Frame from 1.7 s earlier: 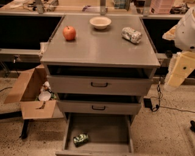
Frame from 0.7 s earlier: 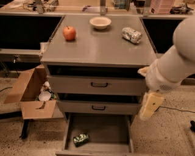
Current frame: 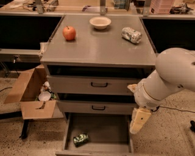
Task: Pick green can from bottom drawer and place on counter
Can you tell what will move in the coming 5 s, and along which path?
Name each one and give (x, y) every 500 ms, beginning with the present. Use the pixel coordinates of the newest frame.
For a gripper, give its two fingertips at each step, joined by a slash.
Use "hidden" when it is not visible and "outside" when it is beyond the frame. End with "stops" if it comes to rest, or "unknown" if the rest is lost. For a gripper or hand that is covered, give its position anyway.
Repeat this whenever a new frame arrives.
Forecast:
robot gripper: (128, 87)/(133, 132) (120, 101)/(125, 143) (112, 116)/(117, 154) (104, 124)/(107, 155) (101, 126)/(103, 155) (100, 126)/(102, 155) (97, 125)/(99, 152) (96, 125)/(96, 150) (92, 124)/(91, 148) (89, 125)/(87, 146) (86, 127)/(84, 145)

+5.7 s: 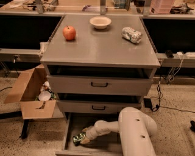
green can: (80, 138) (79, 139) (80, 140) (83, 141) (84, 141) (85, 139) (87, 140) (88, 138) (94, 133) (100, 127) (102, 123)
robot gripper: (82, 131)/(81, 143) (82, 132)/(80, 144) (83, 133)/(81, 145) (85, 134)/(84, 147) (87, 135)/(85, 147) (88, 133)/(86, 145) (90, 133)/(88, 147) (91, 131)/(89, 145) (97, 126)/(94, 140) (103, 121)/(100, 135) (106, 116)/(102, 130)

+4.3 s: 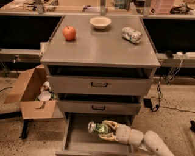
green can: (99, 128) (102, 124) (106, 112) (107, 109) (113, 101) (121, 91) (127, 83) (135, 76) (143, 66) (149, 54) (146, 46)
robot gripper: (103, 122)/(99, 136) (105, 118)/(101, 132) (110, 105)/(106, 120) (111, 101)/(107, 116) (117, 93)/(112, 109) (125, 85)/(120, 100) (131, 77)/(127, 92) (139, 69)/(134, 85) (148, 60)/(142, 75) (156, 49)/(149, 64) (153, 41)/(146, 55)

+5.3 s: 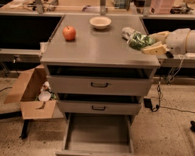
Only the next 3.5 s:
green can: (141, 41) (135, 39) (129, 38) (125, 39) (121, 40) (121, 41) stops
robot gripper: (148, 37)/(142, 51) (142, 34)/(135, 46) (136, 34)/(129, 45) (132, 34)/(125, 45) (128, 34)/(121, 45) (127, 34)/(120, 46) (127, 32)/(120, 48) (132, 31)/(125, 46)

